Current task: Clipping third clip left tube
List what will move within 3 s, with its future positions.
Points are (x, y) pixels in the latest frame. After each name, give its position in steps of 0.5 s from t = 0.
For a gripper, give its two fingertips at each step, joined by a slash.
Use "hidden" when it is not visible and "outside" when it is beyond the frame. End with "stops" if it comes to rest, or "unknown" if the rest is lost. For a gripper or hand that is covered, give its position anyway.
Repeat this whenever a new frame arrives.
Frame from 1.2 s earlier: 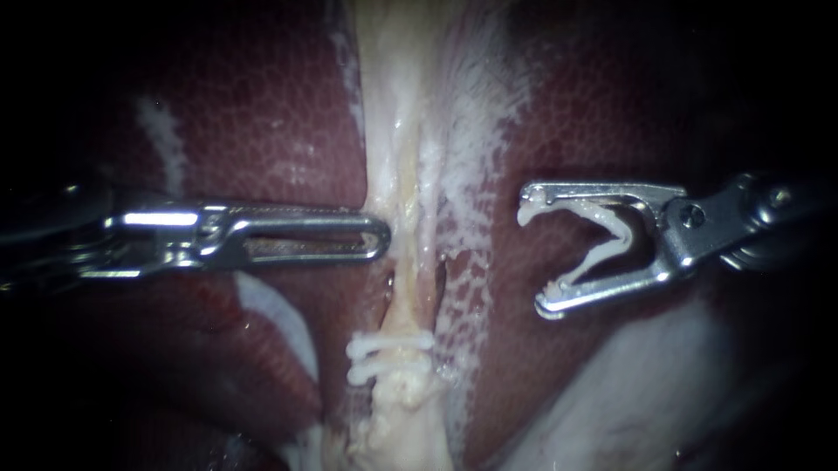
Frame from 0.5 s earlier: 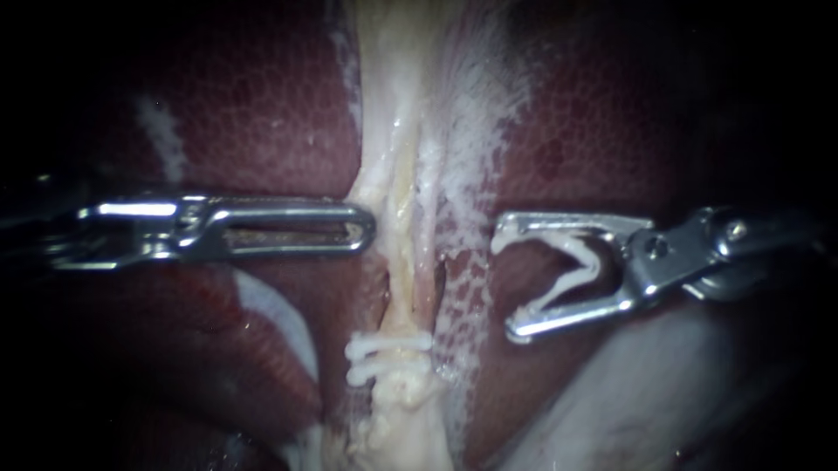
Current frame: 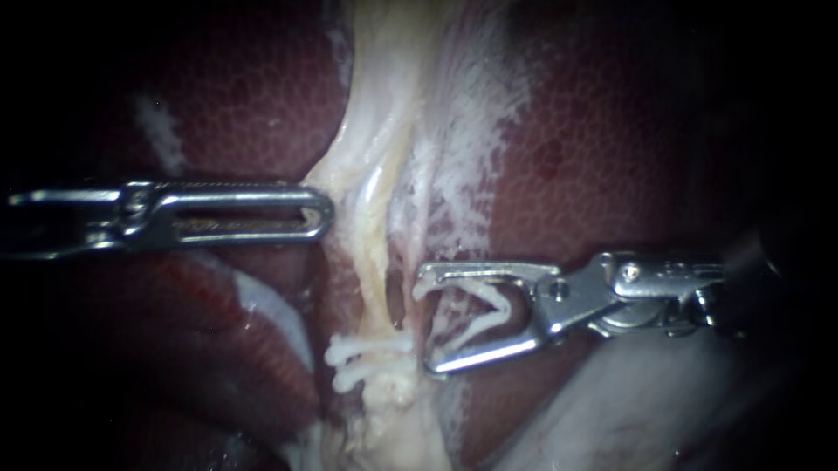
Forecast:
white surgical clip: (465, 313) (424, 322) (387, 332) (361, 329) (350, 304) (356, 286) (359, 275)
pale yellowish tissue tube: (371, 250) (363, 253) (356, 256) (354, 255) (360, 251) (365, 248) (367, 246)
left gripper: (333, 211)/(326, 217) (324, 219)/(317, 225) stops
right gripper: (419, 271)/(428, 366) (385, 277)/(384, 374) (348, 289)/(349, 385) (312, 294)/(328, 384) (300, 272)/(318, 357) (308, 263)/(319, 323) (314, 266)/(316, 293)

